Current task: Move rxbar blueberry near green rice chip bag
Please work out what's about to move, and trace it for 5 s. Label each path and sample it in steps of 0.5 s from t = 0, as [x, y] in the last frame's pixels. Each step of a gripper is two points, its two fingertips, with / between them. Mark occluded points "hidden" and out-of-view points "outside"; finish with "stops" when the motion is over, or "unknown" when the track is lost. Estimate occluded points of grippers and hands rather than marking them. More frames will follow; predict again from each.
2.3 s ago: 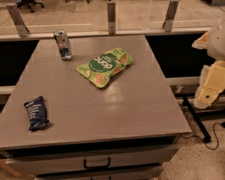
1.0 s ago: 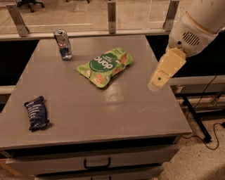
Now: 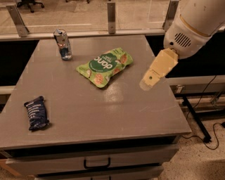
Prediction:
robot gripper with yellow fingers: [144, 89]/[166, 47] [138, 90]/[162, 47] [135, 91]/[159, 48] [130, 92]/[156, 48] [125, 93]/[152, 49] [114, 90]/[145, 50] [90, 82]/[131, 52] [80, 78]/[125, 52] [70, 76]/[118, 52] [57, 75]/[110, 55] [49, 74]/[105, 56]

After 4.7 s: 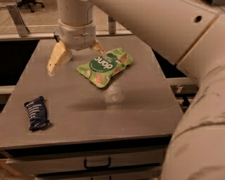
dark blue rxbar blueberry: [37, 114] [37, 114] [37, 114] [37, 114] [37, 114] [37, 114] [37, 114] [36, 115] [45, 109] [64, 92] [78, 77]
robot gripper with yellow fingers: [51, 76]/[106, 56] [49, 73]/[105, 56] [41, 77]/[101, 64] [19, 94]/[86, 79] [1, 108]/[71, 88] [2, 113]/[65, 91] [8, 119]/[60, 97] [19, 118]/[47, 105] [32, 109]/[52, 101] [52, 92]/[70, 85] [67, 77]/[83, 70]

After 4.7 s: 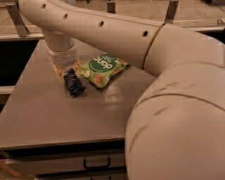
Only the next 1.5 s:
dark blue rxbar blueberry: [73, 82] [80, 74] [82, 72] [82, 73]
green rice chip bag: [105, 67] [110, 65] stops
robot gripper with yellow fingers: [62, 82]/[79, 75] [69, 74]/[85, 68] [72, 73]/[87, 67] [72, 69]/[89, 65]

